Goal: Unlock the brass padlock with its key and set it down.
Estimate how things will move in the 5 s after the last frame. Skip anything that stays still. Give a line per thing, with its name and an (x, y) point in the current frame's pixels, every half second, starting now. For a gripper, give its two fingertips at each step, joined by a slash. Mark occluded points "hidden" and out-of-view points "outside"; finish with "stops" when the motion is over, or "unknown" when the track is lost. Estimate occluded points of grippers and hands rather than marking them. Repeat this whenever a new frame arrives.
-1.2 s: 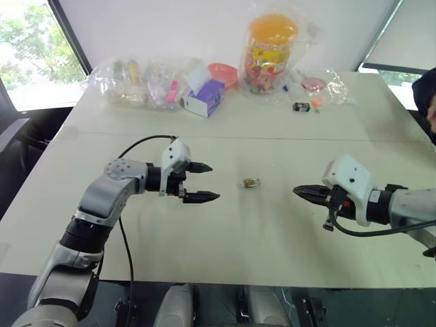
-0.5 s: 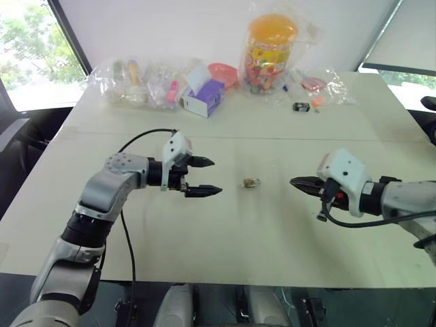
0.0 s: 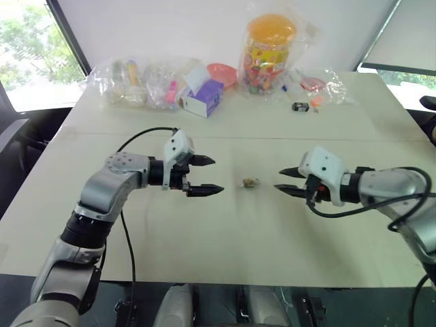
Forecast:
brass padlock with key: (250, 183) (248, 183) (246, 182) (248, 177) (255, 168) (253, 169) (254, 170) (253, 172) (247, 179) stops
left gripper: (224, 189)/(216, 161) (224, 189)/(215, 163) (223, 191)/(213, 164) (228, 189)/(219, 164) (240, 180)/(233, 162) (242, 173)/(240, 166) (245, 168)/(244, 166) (245, 166)/(244, 162) (245, 173)/(241, 164) (250, 183)/(244, 173) (250, 179)/(245, 172)
right gripper: (274, 186)/(279, 172) (258, 190)/(264, 169) (248, 188)/(252, 174) (245, 183)/(247, 171) (252, 174)/(253, 161) (250, 175)/(251, 163) (250, 176)/(251, 163) (248, 178)/(250, 165) (243, 184)/(244, 171) stops

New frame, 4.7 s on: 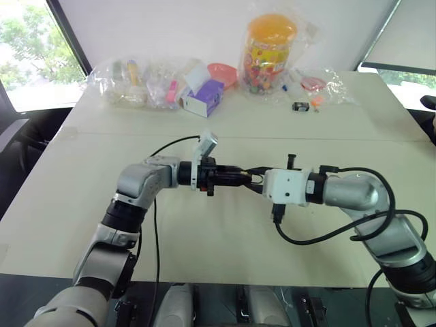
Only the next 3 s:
brass padlock with key: (247, 178) (244, 177) (242, 178) (241, 178) (244, 172) (253, 185) (249, 189)
left gripper: (252, 180)/(247, 172) (249, 179)/(244, 172) (246, 180)/(242, 173) (245, 181)/(241, 174) (249, 175)/(243, 168) (258, 185)/(253, 179) (250, 192)/(239, 179)
right gripper: (243, 184)/(243, 171) (242, 190)/(244, 166) (248, 179)/(250, 172) (244, 176)/(246, 173) (250, 183)/(252, 180) (268, 197)/(269, 194) (275, 199)/(276, 197)

